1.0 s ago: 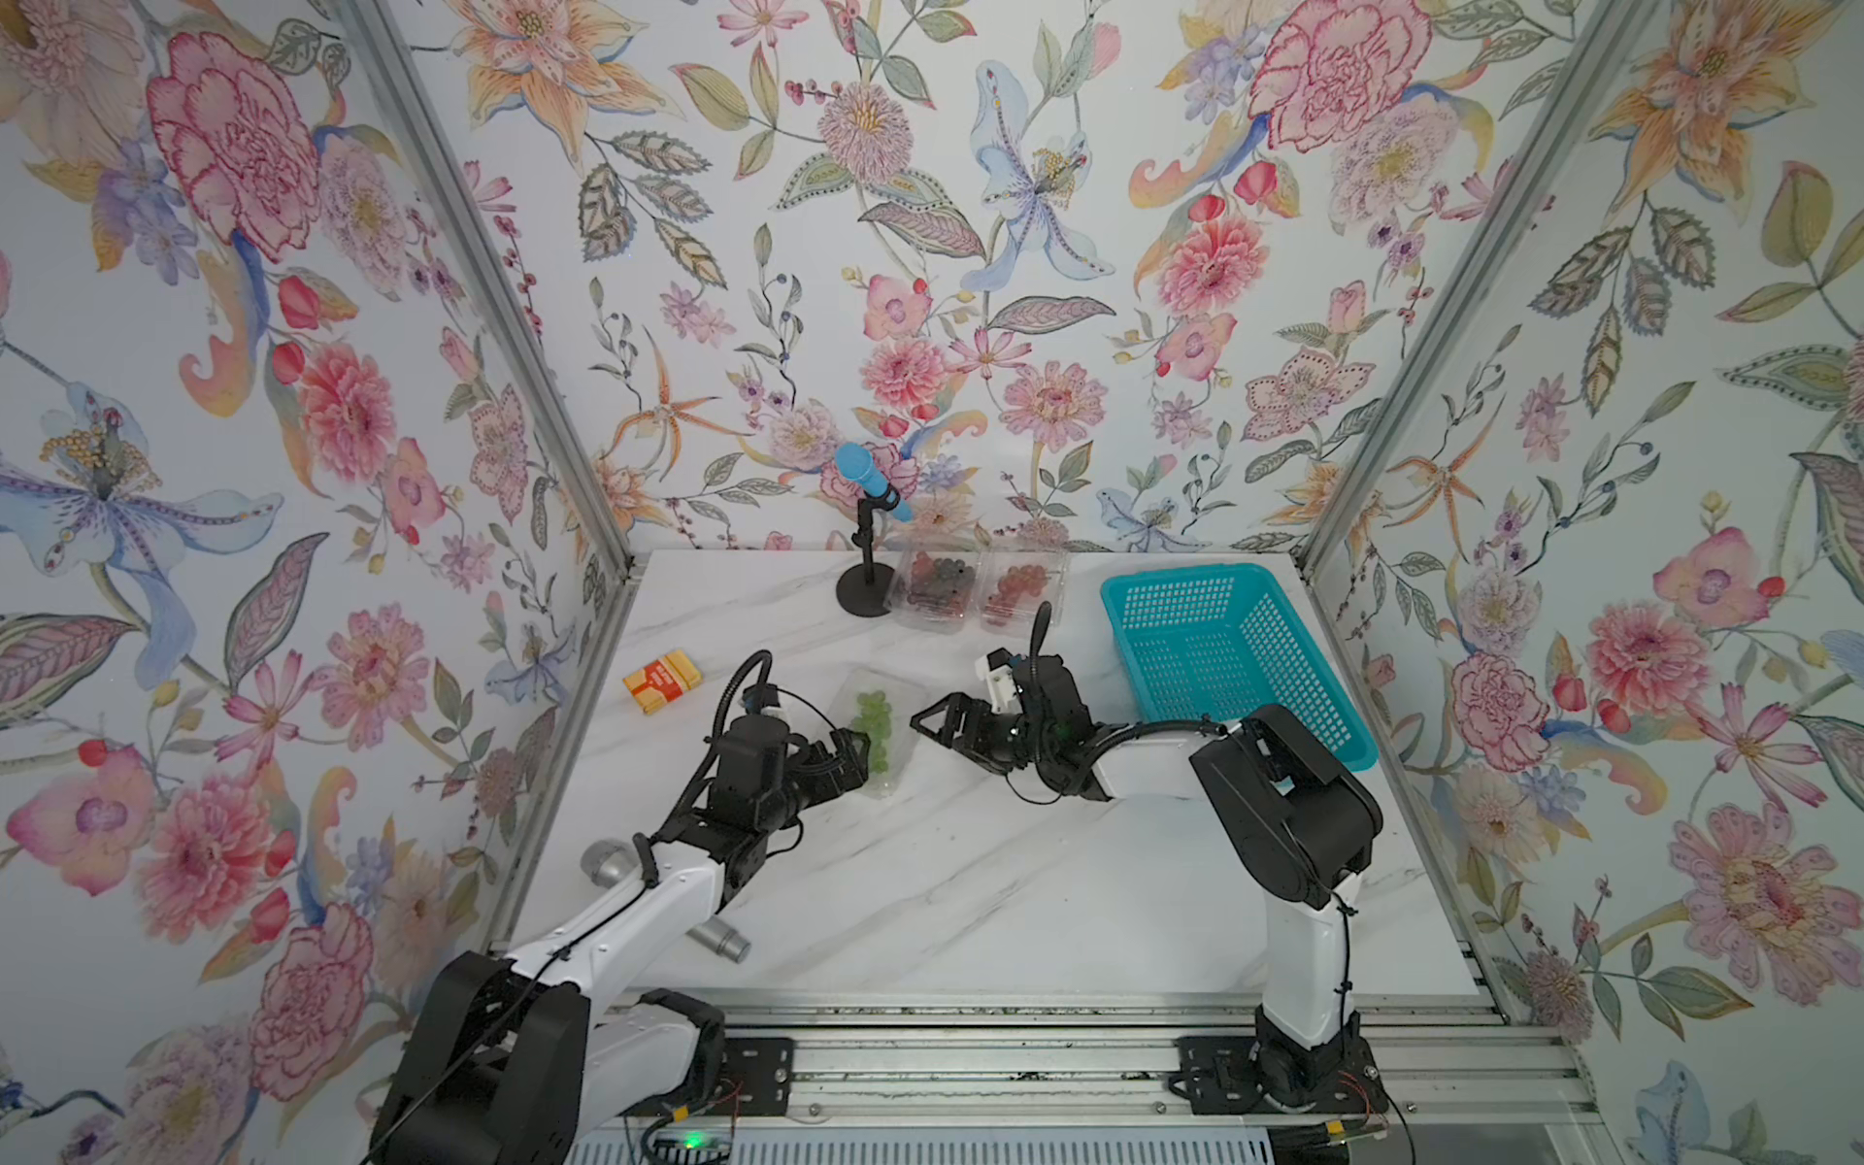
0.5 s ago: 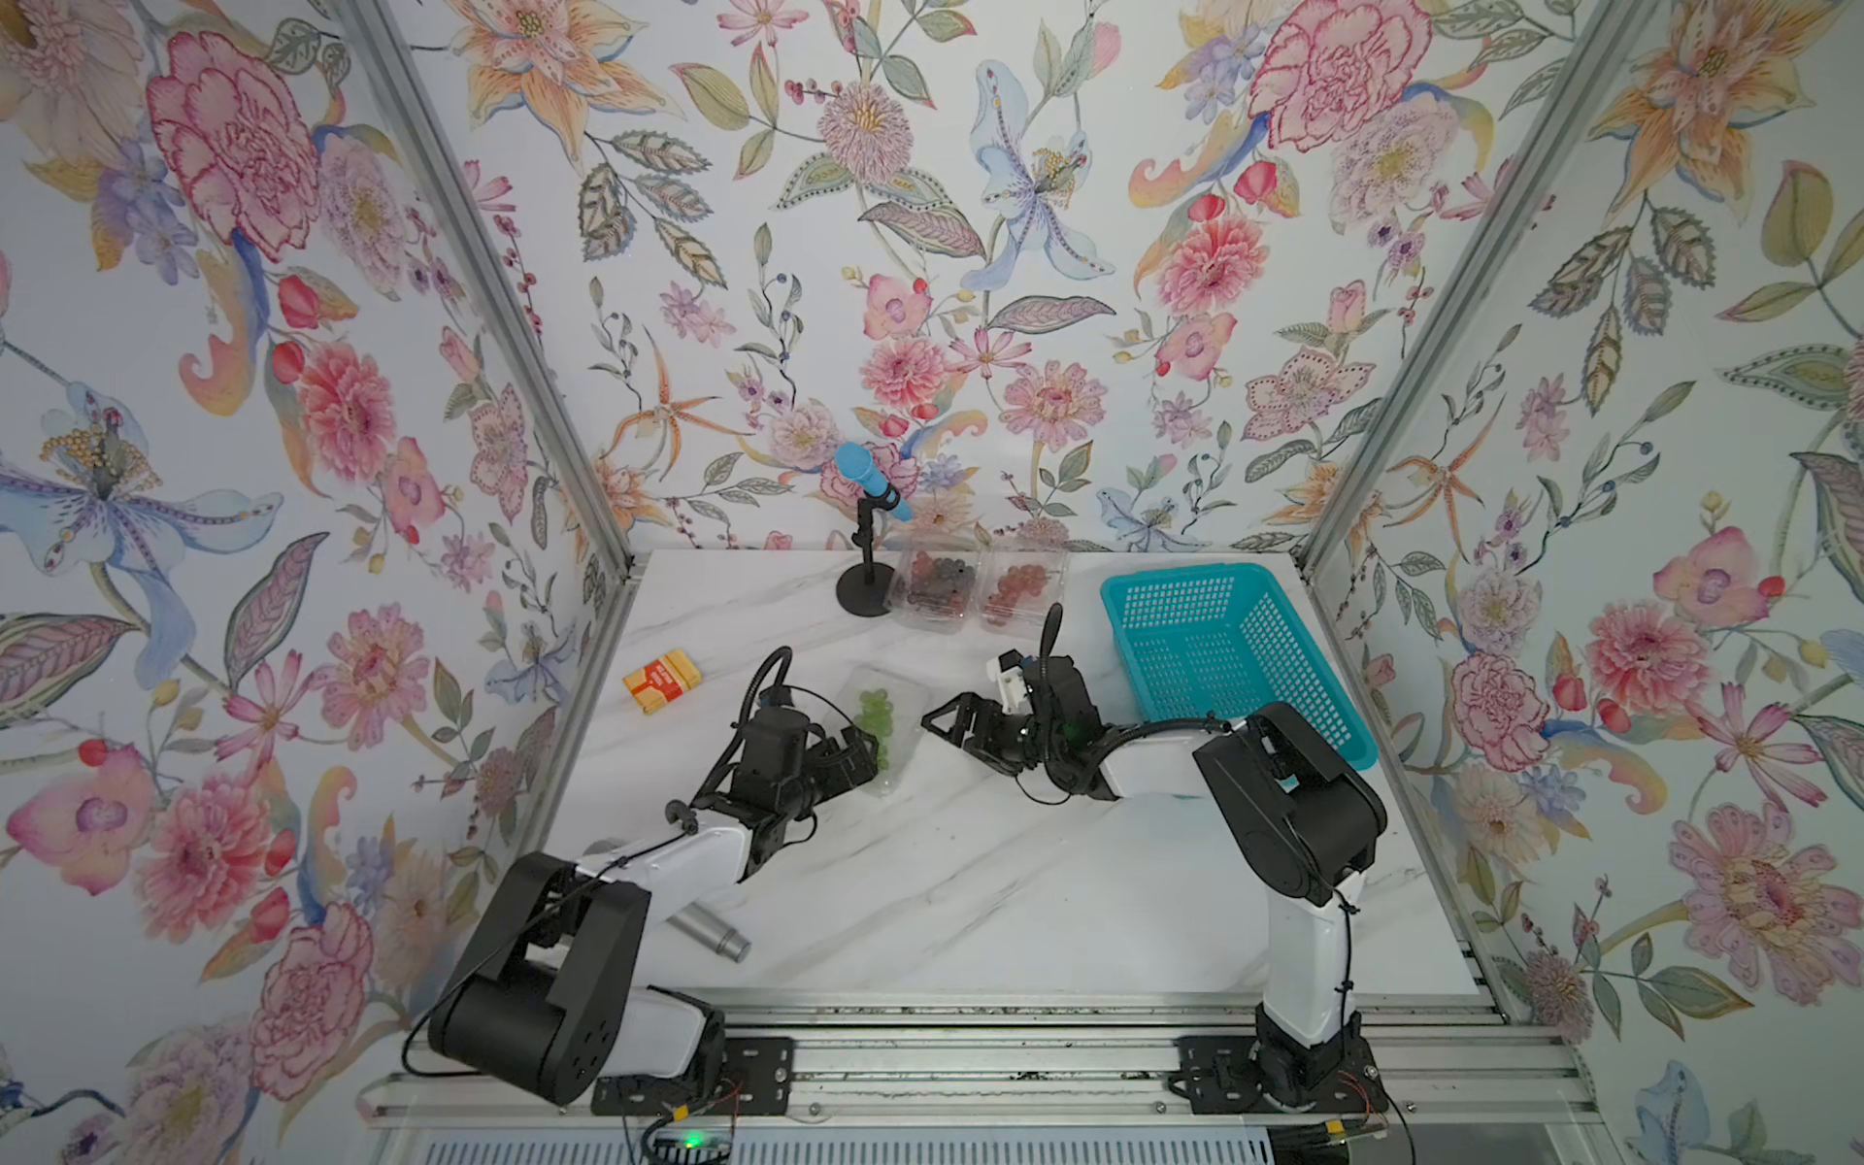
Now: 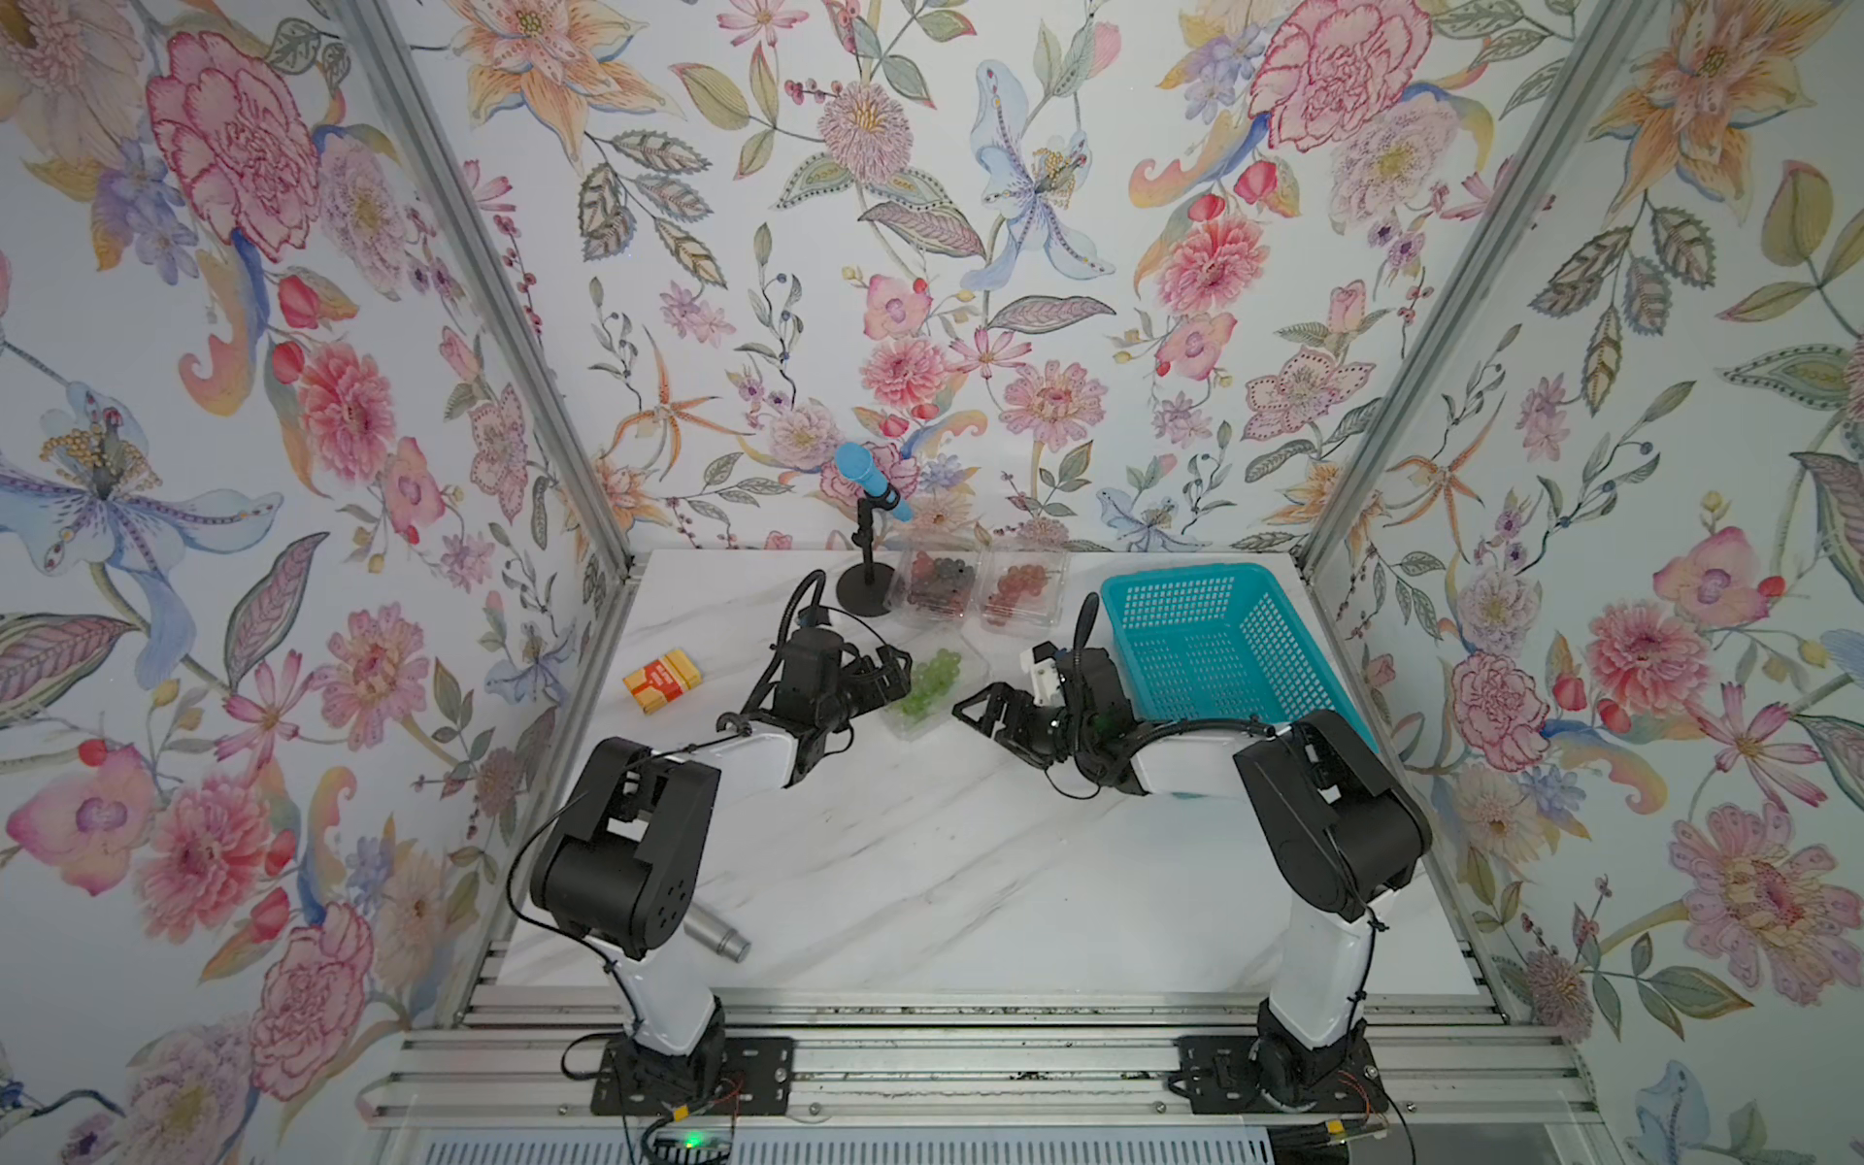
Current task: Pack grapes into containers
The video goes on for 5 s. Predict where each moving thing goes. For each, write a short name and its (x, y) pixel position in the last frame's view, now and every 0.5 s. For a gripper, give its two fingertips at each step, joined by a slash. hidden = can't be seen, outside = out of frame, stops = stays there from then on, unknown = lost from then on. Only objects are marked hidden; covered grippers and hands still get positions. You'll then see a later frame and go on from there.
robot's left gripper: (856, 680)/(910, 658) (838, 719)/(894, 701) (836, 739)/(887, 720) (814, 734)/(848, 710) (829, 736)/(848, 714) (827, 737)/(838, 721) (825, 724)/(835, 711) stops
robot's right gripper: (957, 710)/(995, 735) (982, 639)/(1025, 660) (925, 663)/(969, 681) (923, 691)/(969, 713) (942, 667)/(983, 691) (920, 645)/(962, 662) (905, 660)/(951, 672) (905, 665)/(952, 677) (893, 674)/(940, 684) stops

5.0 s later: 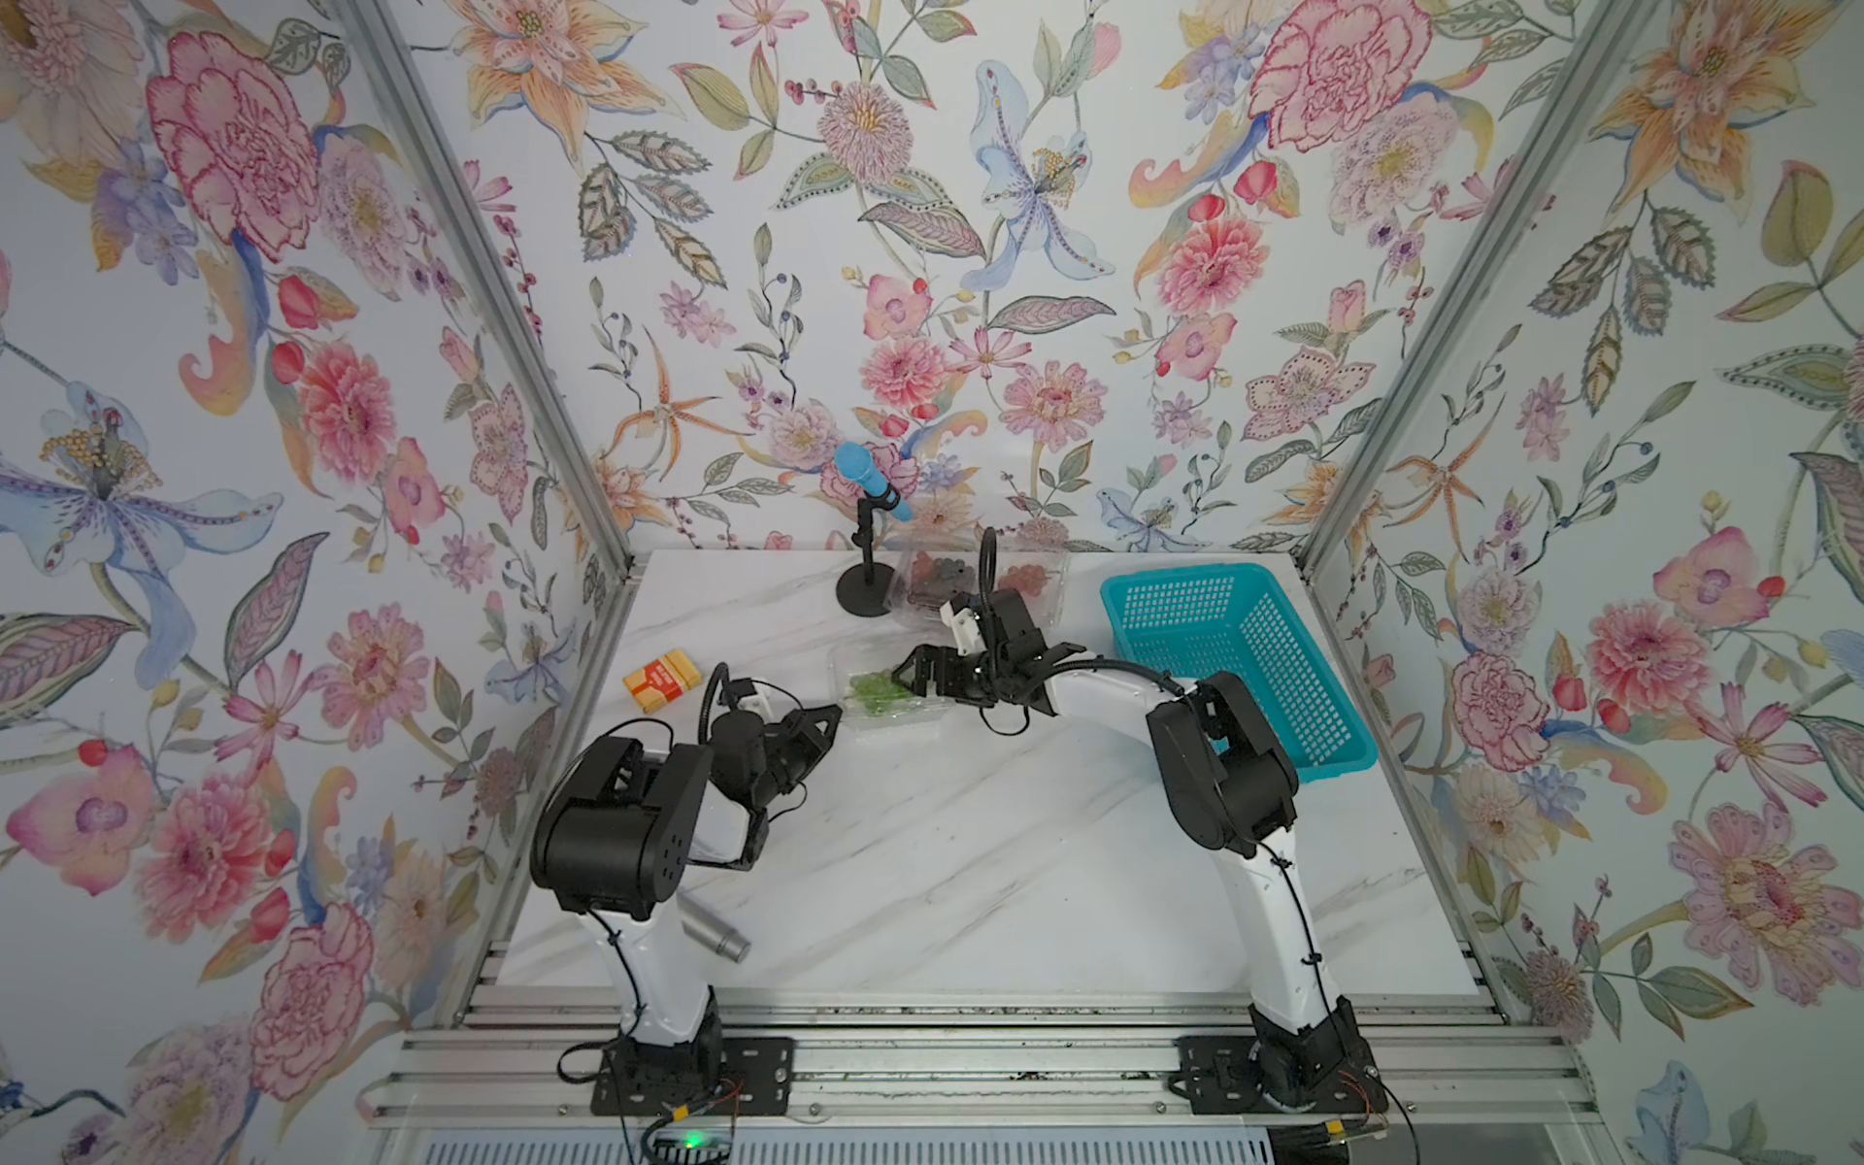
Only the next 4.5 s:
robot's left gripper: (836, 716)/(841, 709) (837, 714)/(841, 709) (838, 714)/(840, 711) (832, 707)/(843, 699) (802, 702)/(832, 689) (642, 719)/(722, 694) (604, 750)/(685, 716) (620, 754)/(700, 726) (636, 757)/(716, 739) (636, 724)/(715, 708)
robot's right gripper: (892, 678)/(940, 687) (891, 677)/(939, 687) (891, 678)/(939, 687) (893, 678)/(941, 688) (933, 679)/(982, 690) (1084, 694)/(1155, 690) (1188, 696)/(1266, 706) (1185, 704)/(1259, 712) (1181, 721)/(1256, 719) (1190, 701)/(1264, 702)

